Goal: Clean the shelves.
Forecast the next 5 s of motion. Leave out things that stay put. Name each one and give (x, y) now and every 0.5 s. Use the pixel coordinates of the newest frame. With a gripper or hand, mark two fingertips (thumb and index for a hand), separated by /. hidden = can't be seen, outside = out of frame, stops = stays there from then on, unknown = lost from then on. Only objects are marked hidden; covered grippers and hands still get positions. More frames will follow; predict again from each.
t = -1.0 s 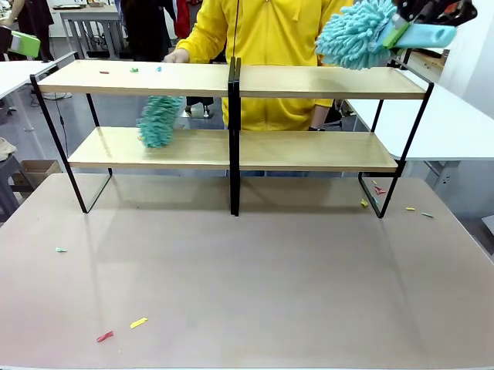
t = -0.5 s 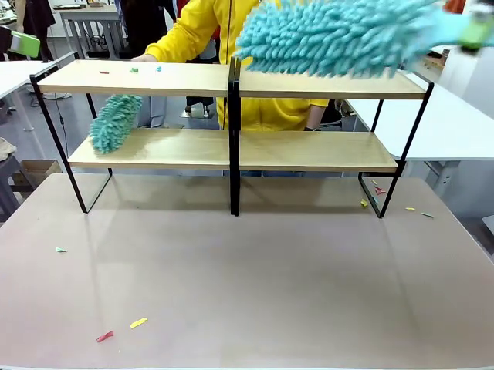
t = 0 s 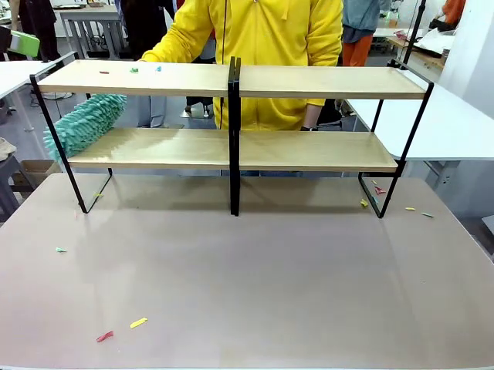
turquoise microfiber duster: hidden hidden hidden (394, 156) (381, 237) (375, 244) (373, 272) (373, 298) stops
turquoise microfiber duster: (91, 120) (103, 107) (151, 106) (193, 155) (201, 170) (193, 91) (182, 40) (147, 37) (97, 39) (79, 33) (90, 37)
red paper scrap: (104, 72) (104, 72) (104, 72) (104, 72) (104, 72) (104, 72) (104, 72) (104, 72) hidden hidden (36, 203)
green paper scrap: (134, 70) (134, 70) (134, 70) (134, 70) (134, 70) (134, 70) (134, 70) (113, 71) (69, 74) hidden (75, 203)
light blue paper scrap: (159, 69) (159, 69) (159, 69) (159, 69) (159, 69) (159, 69) (159, 69) (159, 69) hidden hidden (84, 186)
hand on the left: (133, 74)/(127, 76) (148, 74)/(142, 77) (175, 79)/(169, 83) (194, 133)/(188, 139) (193, 150)/(187, 155) (173, 75)/(166, 80) (160, 21)/(154, 27) (145, 5)/(141, 13) (123, 5)/(126, 14) (113, 7)/(118, 15) (124, 37)/(126, 43)
hand on the right: (300, 154)/(303, 164) (299, 154)/(302, 164) (296, 153)/(299, 163) (287, 156)/(291, 167) (284, 163)/(287, 173) (284, 159)/(287, 169) (294, 155)/(297, 165) (302, 155)/(305, 165) stops
robot's left gripper: (37, 49)/outside (37, 49)/outside (37, 49)/outside (66, 89)/(39, 87) (60, 158)/(44, 187) (74, 192)/(62, 225) (67, 178)/(55, 212) stops
robot's right gripper: outside outside outside outside (489, 279)/(491, 278) (468, 256)/(471, 252) (468, 243)/(463, 236) outside outside outside outside

